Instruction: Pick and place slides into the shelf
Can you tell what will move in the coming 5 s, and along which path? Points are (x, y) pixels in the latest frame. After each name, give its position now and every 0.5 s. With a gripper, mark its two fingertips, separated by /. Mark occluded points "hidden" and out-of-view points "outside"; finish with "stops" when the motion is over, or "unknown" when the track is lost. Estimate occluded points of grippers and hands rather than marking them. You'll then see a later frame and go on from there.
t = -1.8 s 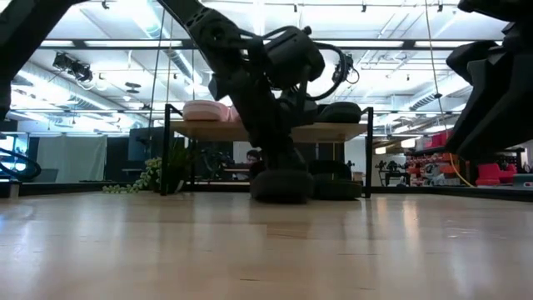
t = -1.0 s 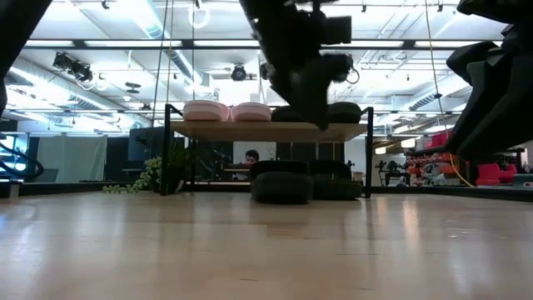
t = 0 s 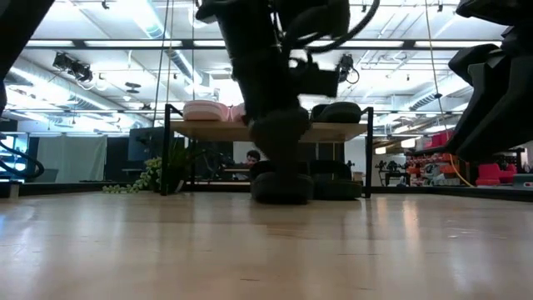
black slide sandal: (281, 182) (281, 177) (281, 172) (280, 170) (279, 177) stops
robot's left gripper: (289, 170)/(293, 180) (287, 183)/(288, 185) (291, 170)/(292, 172) (291, 173)/(292, 175) (293, 182)/(293, 186) (293, 182)/(297, 191) (289, 108)/(296, 116) (210, 29)/(216, 33) outside (143, 19)/(144, 12) (157, 27)/(157, 22)
robot's right gripper: (460, 155)/(449, 150) (458, 154)/(447, 148) (441, 142)/(433, 137) (441, 142)/(433, 137) (441, 142)/(433, 137) (438, 140)/(431, 135) (438, 139)/(431, 135) outside/(442, 3) (466, 30)/(457, 39) outside/(464, 2) (488, 27)/(474, 40)

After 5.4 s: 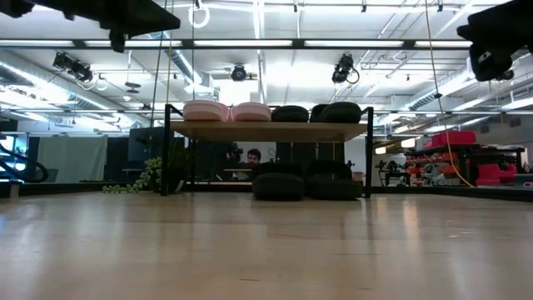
robot's left gripper: (180, 22)/(180, 22) (187, 6)/(187, 6) (189, 41)/(189, 39) (182, 61)/(182, 61) (181, 67)/(181, 64) (176, 84)/(176, 83) (154, 77)/(153, 75) (135, 80)/(133, 78) (134, 64)/(132, 62) stops
robot's right gripper: (471, 20)/(460, 30) (488, 7)/(473, 20) (471, 19)/(457, 31) (458, 46)/(447, 54) (458, 48)/(447, 57) (458, 48)/(447, 57) (458, 48)/(447, 57) (458, 49)/(447, 58) (458, 49)/(447, 58) (458, 49)/(447, 57) (509, 22)/(487, 31)

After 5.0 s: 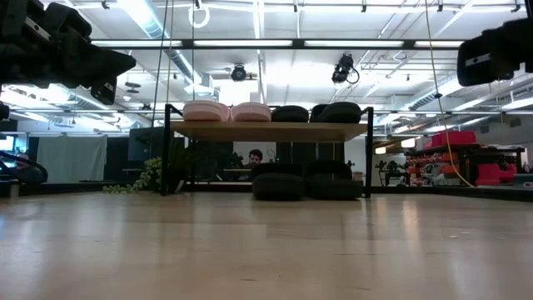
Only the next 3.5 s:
robot's right gripper: (509, 22)/(487, 31) (511, 49)/(489, 54) stops

